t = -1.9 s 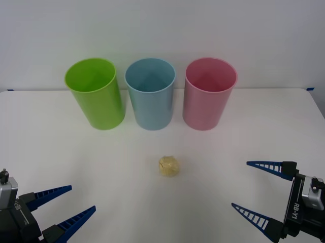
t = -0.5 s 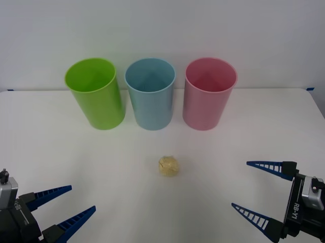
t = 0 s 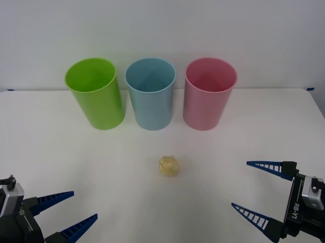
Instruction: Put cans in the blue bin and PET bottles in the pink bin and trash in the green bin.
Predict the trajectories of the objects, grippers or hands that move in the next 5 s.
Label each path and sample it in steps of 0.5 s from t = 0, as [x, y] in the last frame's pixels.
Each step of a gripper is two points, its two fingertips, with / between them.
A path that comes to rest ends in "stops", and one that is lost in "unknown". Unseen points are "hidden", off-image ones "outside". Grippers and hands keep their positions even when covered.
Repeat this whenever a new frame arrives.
robot's left gripper: [95, 217]/[73, 195] [104, 215]/[79, 190] [112, 218]/[86, 192] [114, 217]/[92, 185] [113, 214]/[94, 180] [131, 192]/[114, 162] [132, 192]/[116, 160] [149, 181]/[134, 151] [169, 180]/[153, 151] [174, 175]/[158, 148] [177, 177]/[160, 151]

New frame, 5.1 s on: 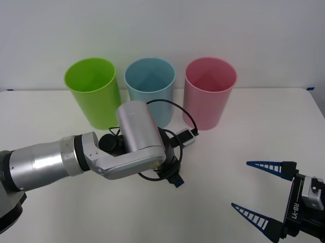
crumpled yellow ball: hidden hidden hidden hidden hidden hidden [158, 165] [144, 165] [124, 158] [105, 129] [88, 93]
robot's left gripper: [178, 177]/[161, 152] [178, 181]/[161, 156] [182, 181]/[164, 158] [178, 177]/[167, 164] [175, 169]/[173, 166] [175, 168]/[173, 165] [164, 170]/[161, 167] [152, 169]/[149, 166] [133, 161]/[129, 158] [117, 131]/[114, 129] [100, 92]/[96, 90]

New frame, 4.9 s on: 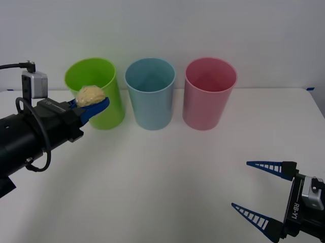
crumpled yellow ball: [91, 100] [77, 76] [74, 57] [77, 50] [80, 55] [80, 58] [82, 63] hidden hidden hidden hidden
robot's left gripper: [105, 100]/[101, 98] [86, 72]/[82, 71] [85, 51]/[80, 50] [85, 45]/[81, 45] [89, 55]/[85, 54] [88, 56]/[84, 55] [90, 59]/[77, 56] [99, 59]/[70, 53] [99, 48]/[70, 44] [75, 23]/[47, 20] [34, 63]/[9, 58]

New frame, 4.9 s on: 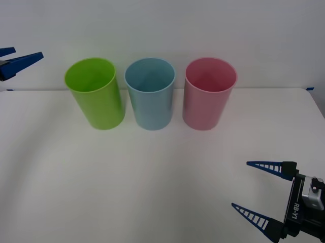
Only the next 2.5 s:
robot's left gripper: [39, 56]/[13, 51] [26, 106]/[2, 100] [38, 147]/[14, 139] [53, 184]/[28, 171] [63, 207]/[39, 190] [67, 209]/[43, 192]

